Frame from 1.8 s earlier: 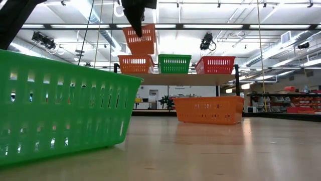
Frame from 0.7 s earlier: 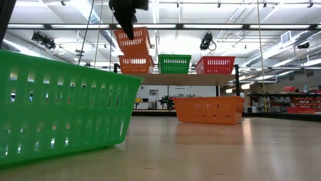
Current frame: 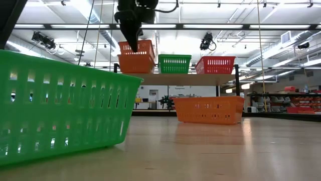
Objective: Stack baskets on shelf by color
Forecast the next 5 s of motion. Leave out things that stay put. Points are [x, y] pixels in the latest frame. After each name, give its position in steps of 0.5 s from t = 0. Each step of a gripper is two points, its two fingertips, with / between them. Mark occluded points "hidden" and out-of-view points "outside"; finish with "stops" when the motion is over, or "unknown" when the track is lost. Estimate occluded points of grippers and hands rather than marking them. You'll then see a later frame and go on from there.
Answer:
orange plastic basket: [136, 54] [138, 57] [138, 61] stops
robot's left gripper: [136, 51]/[136, 51] [138, 52]/[138, 52] [135, 54]/[135, 53] [133, 55]/[132, 53] [135, 60]/[135, 59] [131, 56]/[130, 55] [139, 48]/[138, 47] [122, 40]/[122, 39] [96, 48]/[94, 46] [69, 77]/[69, 76] [70, 90]/[71, 89]

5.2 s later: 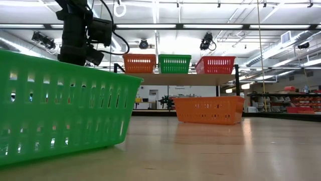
red plastic basket: [80, 113] [80, 113] [80, 113] [80, 113] [80, 113] [80, 113] [83, 89] [87, 50] [92, 10] [107, 3] [121, 2]
robot's left gripper: [70, 90]/[71, 89] [67, 78]/[68, 77] [66, 91]/[68, 92] [63, 96]/[65, 98] [56, 106]/[57, 110] [56, 108]/[56, 108] [39, 95]/[39, 95] [69, 48]/[69, 48] [67, 7]/[67, 7] outside outside

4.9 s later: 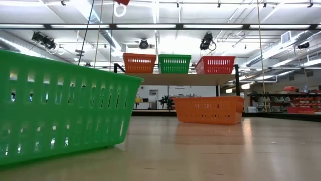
red plastic basket: [121, 2] hidden [123, 1] [121, 2] [120, 2] [125, 2] [132, 3] [149, 7] [181, 18] [214, 29] [212, 43]
robot's left gripper: outside outside outside outside outside outside outside outside outside outside [140, 7]/[142, 3]
robot's right gripper: outside outside outside outside outside outside outside outside outside [211, 21]/[211, 21] [210, 36]/[209, 36]

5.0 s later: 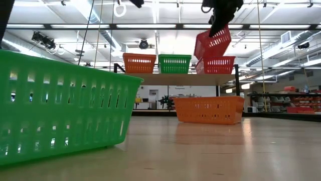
red plastic basket: [212, 43] [211, 48] [212, 53] [212, 59] [212, 63] stops
robot's left gripper: [140, 7]/[142, 3] [148, 6]/[150, 2] [149, 5]/[152, 1] [149, 5]/[152, 1] [145, 19]/[148, 16] [143, 43]/[147, 41] [136, 50]/[139, 49] [128, 61]/[130, 61] [125, 63]/[126, 63] [129, 58]/[130, 58] [133, 19]/[134, 15]
robot's right gripper: [210, 36]/[209, 36] [209, 40]/[209, 40] [207, 46]/[206, 47] [214, 48]/[212, 50] [214, 40]/[213, 43] [218, 15]/[217, 20] [221, 11]/[220, 16] [221, 11]/[221, 17] [221, 11]/[221, 17] outside/[221, 7] outside

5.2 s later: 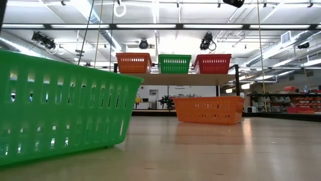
green plastic basket: [65, 108] [65, 108] [65, 108] [65, 108] [65, 108] [67, 107] [69, 107] [79, 105] [114, 98] [123, 100] [150, 90]
robot's left gripper: outside outside outside [112, 33]/[88, 24] [104, 71]/[78, 66] [115, 68]/[89, 63] [116, 95]/[90, 91] [138, 98]/[122, 96] [138, 103]/[133, 102] [140, 103]/[139, 103] [153, 74]/[153, 73]

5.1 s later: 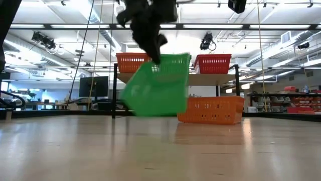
green plastic basket: [157, 87] [181, 48] [179, 38] [179, 29] [183, 27] [182, 22] [181, 17] [177, 27] [173, 39] [173, 46] [176, 51]
robot's left gripper: [158, 64]/[158, 63] [164, 39]/[164, 38] [159, 29]/[159, 28] [160, 25]/[160, 25] [164, 20]/[164, 20] [164, 16]/[165, 12] outside outside outside outside outside
robot's right gripper: outside outside outside [196, 21]/[187, 25] [194, 30]/[191, 32] [194, 33]/[194, 33] [179, 15]/[179, 15] [173, 22]/[173, 22] [168, 33]/[168, 33] [169, 40]/[169, 40] [173, 44]/[173, 45]

